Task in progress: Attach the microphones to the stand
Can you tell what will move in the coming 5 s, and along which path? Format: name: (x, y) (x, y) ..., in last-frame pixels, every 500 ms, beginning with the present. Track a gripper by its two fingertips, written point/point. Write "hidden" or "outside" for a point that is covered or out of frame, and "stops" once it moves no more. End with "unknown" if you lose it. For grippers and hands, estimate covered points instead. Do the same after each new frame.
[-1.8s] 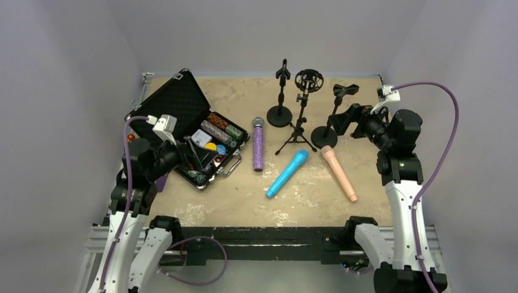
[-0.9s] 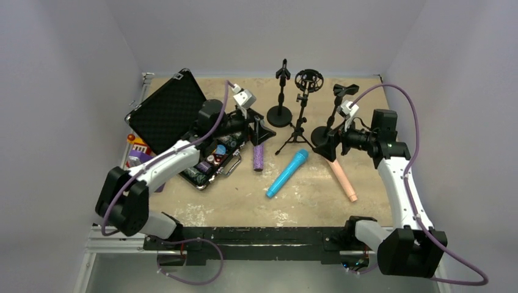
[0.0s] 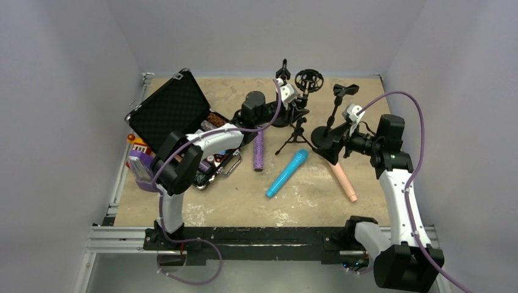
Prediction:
black tripod stand with ring mount: (301, 114) (303, 101) (275, 102) (247, 151) (244, 159) stops
purple glitter microphone: (258, 143) (258, 143) (258, 143) (258, 143) (258, 143) (258, 143) (258, 143) (259, 143) (265, 144) (272, 134) (275, 128)
pink microphone: (339, 172) (339, 172) (339, 172) (339, 172) (339, 172) (339, 172) (339, 172) hidden (339, 172) (337, 180) (330, 190)
black round-base stand with wide clip: (333, 120) (333, 120) (333, 120) (333, 120) (333, 120) (333, 120) (333, 120) (333, 120) (333, 120) (340, 129) (348, 142)
robot's left gripper: (306, 105)/(309, 110) (310, 97)/(310, 99) (283, 94)/(284, 96) (249, 160)/(250, 161) (247, 157)/(248, 158) (232, 155)/(242, 168) (202, 154)/(220, 168) (193, 162)/(213, 174) (196, 163)/(215, 176) (199, 153)/(214, 161) (227, 126)/(240, 131)
robot's right gripper: (316, 150)/(329, 132) (316, 150)/(329, 132) (315, 155)/(326, 135) (312, 162)/(319, 141) (306, 164)/(312, 145) (284, 155)/(293, 144) (255, 149)/(271, 145) (254, 162)/(267, 158) (266, 159)/(273, 157) (285, 145)/(290, 142) (287, 140)/(292, 138)

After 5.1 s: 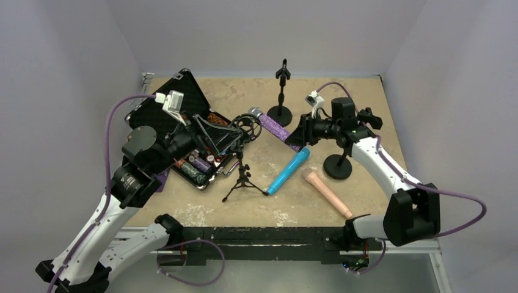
purple glitter microphone: (274, 128) (273, 116) (272, 92) (271, 114) (255, 116) (249, 92) (250, 73) (241, 84) (235, 87) (221, 89) (236, 93)
pink microphone: (327, 193) (313, 207) stops
black round-base stand with wide clip: (350, 146) (346, 140) (346, 121) (341, 132) stops
robot's left gripper: (228, 126)/(241, 131) (223, 128)/(236, 134) (218, 132)/(231, 138) (212, 134)/(225, 141) (212, 136)/(225, 142) (209, 135)/(223, 140) (220, 109)/(238, 105) (233, 82)/(245, 76) (237, 82)/(241, 79) (209, 82)/(219, 88) (239, 80)/(249, 87)
robot's right gripper: (287, 141)/(291, 138) (283, 128)/(289, 126) (283, 105)/(289, 104) (278, 123)/(284, 123) (263, 135)/(269, 135) (262, 105)/(267, 105) (267, 87)/(270, 86) (265, 99)/(265, 97) (265, 112)/(264, 105) (285, 160)/(281, 137) (283, 172)/(278, 151)

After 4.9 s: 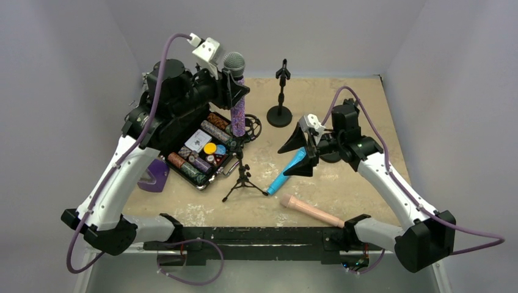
black tripod stand with ring mount: (242, 158) (242, 158) (242, 158) (242, 158) (242, 158) (242, 158) (242, 158) (242, 158) (241, 149) (289, 96) (340, 52)
purple glitter microphone: (236, 94) (238, 86) (243, 92) (243, 111) (244, 118) (244, 119) (244, 119) (244, 118) (236, 100) (302, 41) (369, 7)
robot's left gripper: (238, 81)/(248, 88) (240, 73)/(250, 81) (244, 81)/(254, 88) (243, 100)/(252, 108) (244, 109)/(254, 118) (219, 95)/(241, 109) (189, 136)/(212, 144) (179, 148)/(202, 152) (175, 153)/(198, 157) (169, 154)/(191, 160) (176, 153)/(198, 162)
robot's right gripper: (284, 173)/(278, 152) (283, 171)/(277, 150) (282, 171)/(277, 150) (281, 171)/(276, 150) (280, 175)/(274, 154) (270, 185)/(264, 163) (249, 174)/(247, 152) (235, 173)/(237, 156) (233, 162)/(233, 160) (280, 93)/(280, 91) (336, 51)/(337, 49)

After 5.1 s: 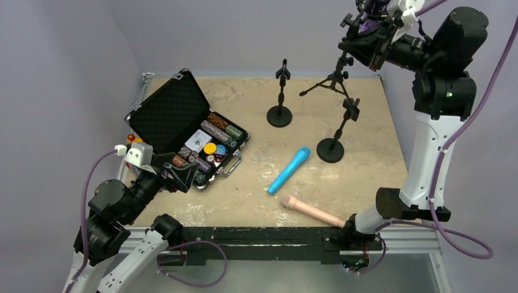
black tripod stand with ring mount: (350, 45) (362, 33) (367, 32) (369, 45) (370, 67) (365, 85) (362, 92) (359, 95) stops
purple glitter microphone: (380, 5) (393, 0) hidden hidden (412, 20) (397, 43) (391, 54) (388, 59) (392, 68) stops
robot's left gripper: (176, 153)/(198, 162) (178, 154)/(200, 163) (181, 155)/(204, 164) (183, 155)/(207, 164) (185, 154)/(208, 163) (188, 153)/(211, 163) (194, 153)/(216, 164) (200, 151)/(221, 164) (206, 149)/(225, 163) stops
robot's right gripper: (342, 40)/(343, 39) (361, 18)/(362, 17) (366, 15)/(367, 14) (369, 30)/(371, 30) (369, 49)/(370, 48) (359, 69)/(361, 68) (354, 81)/(356, 81) (351, 85)/(355, 84) (347, 92)/(362, 85) (353, 96)/(372, 89) (355, 97)/(372, 95)

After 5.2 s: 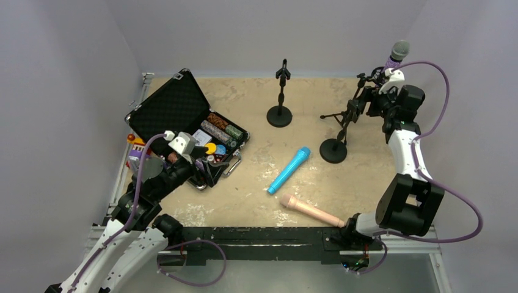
robot's left gripper: (209, 148)/(228, 162) (209, 149)/(228, 163) (209, 149)/(228, 163) (209, 149)/(228, 163) (218, 146)/(236, 159) (240, 125)/(257, 138) (249, 117)/(265, 130) (248, 117)/(265, 131) (257, 102)/(273, 115) (273, 80)/(286, 88) (284, 80)/(287, 82)
robot's right gripper: (353, 101)/(371, 100) (356, 101)/(377, 99) (361, 104)/(384, 103) (369, 88)/(394, 85) (327, 105)/(341, 81) (301, 151)/(301, 124) (303, 162)/(303, 135) (303, 162)/(303, 134) (305, 159)/(305, 129) stops

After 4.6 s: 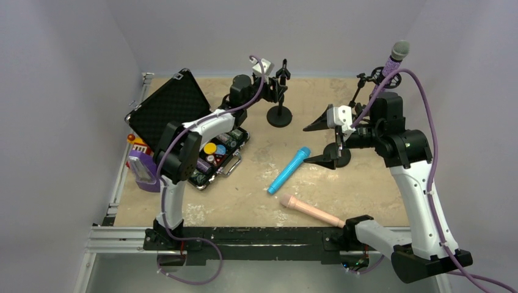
blue microphone: (289, 170) (289, 170) (289, 170) (289, 170) (289, 170) (289, 170) (289, 170) (287, 169) (282, 165) (281, 153) (276, 127)
black round-base stand with wide clip: (346, 140) (346, 140) (346, 140) (346, 140) (346, 140) (346, 140) (346, 140) (343, 139) (334, 142) (331, 145) (332, 146)
black round-base stand with narrow clip: (281, 98) (276, 105) (262, 129) (249, 157) (245, 172) stops
robot's left gripper: (276, 81)/(287, 87) (283, 81)/(287, 83) (268, 104)/(270, 109) (252, 150)/(254, 156) (246, 159)/(248, 164) (240, 156)/(248, 170) (210, 153)/(226, 169) (202, 161)/(219, 178) (205, 163)/(221, 180) (208, 163)/(223, 181) (213, 157)/(228, 178)
robot's right gripper: (304, 159)/(304, 129) (304, 159)/(304, 130) (305, 163)/(305, 134) (294, 176)/(290, 151) (282, 170)/(286, 153) (271, 157)/(288, 150) (281, 161)/(300, 159) (284, 167)/(303, 167) (275, 162)/(281, 161) (276, 147)/(282, 144) (273, 126)/(278, 121)

